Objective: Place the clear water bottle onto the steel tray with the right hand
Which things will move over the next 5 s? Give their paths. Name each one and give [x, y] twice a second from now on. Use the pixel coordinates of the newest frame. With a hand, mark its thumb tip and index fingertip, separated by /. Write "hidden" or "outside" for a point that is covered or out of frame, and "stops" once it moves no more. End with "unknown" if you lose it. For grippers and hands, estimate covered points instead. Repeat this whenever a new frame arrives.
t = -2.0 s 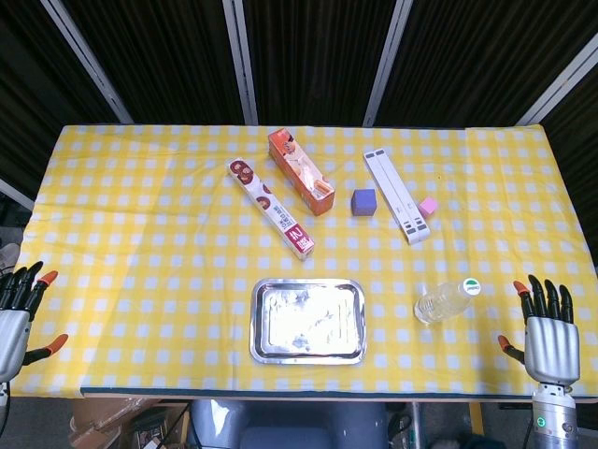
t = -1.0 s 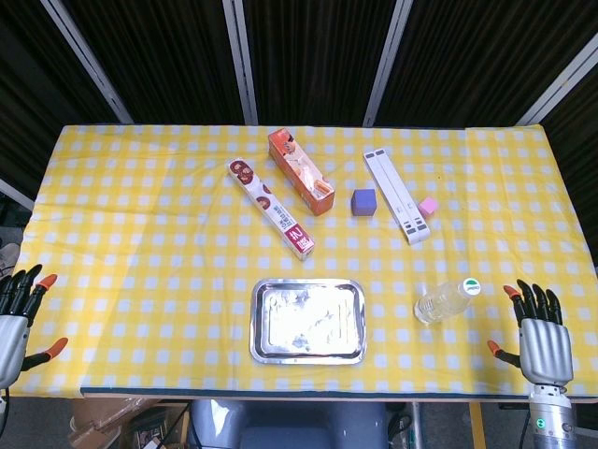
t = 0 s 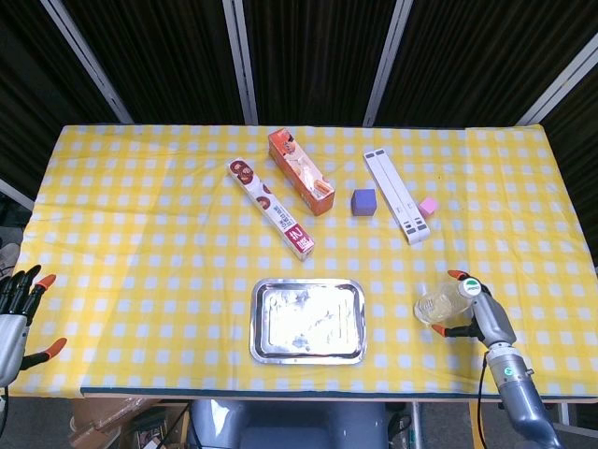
clear water bottle: [444, 302] [431, 301] [442, 299] [414, 306] [364, 316] [362, 304] [377, 284] [378, 284] [375, 297] [404, 276] [402, 297]
left hand: [65, 339]/[54, 275] [68, 340]/[58, 276] [68, 341]/[58, 278] [65, 341]/[54, 278] [60, 339]/[47, 275] [59, 339]/[45, 274] [58, 339]/[44, 274] [55, 338]/[40, 274] stops
right hand: [433, 326]/[448, 272] [410, 328]/[422, 283] [419, 302]/[426, 288] [390, 315]/[394, 297] [341, 329]/[345, 308] [337, 317]/[342, 293] [349, 298]/[355, 274] [351, 298]/[356, 277] [350, 310]/[354, 290] [373, 288]/[378, 266] [373, 309]/[377, 288]

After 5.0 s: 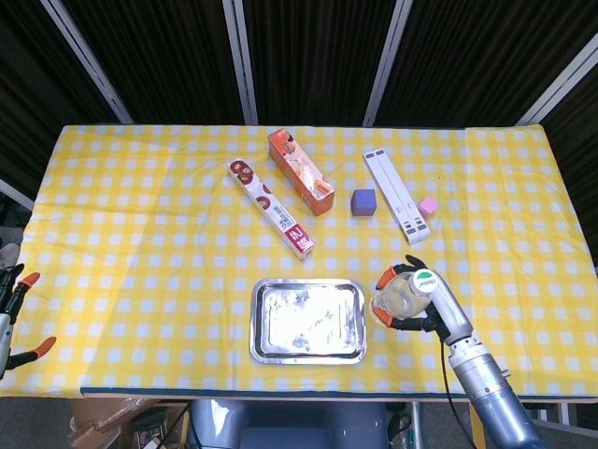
clear water bottle: [402, 297] [400, 316] [496, 303] [434, 313] [338, 324] [420, 301] [463, 309] [376, 316] [346, 312] [330, 320] [334, 325]
right hand: [373, 309]/[377, 288] [376, 328]/[378, 311] [468, 306]/[474, 292] [408, 321]/[411, 303] [316, 338]/[317, 317] [393, 310]/[399, 294] [437, 316]/[443, 300] [353, 327]/[357, 308] [326, 324]/[331, 303] [311, 335]/[314, 310] [317, 347]/[328, 283]

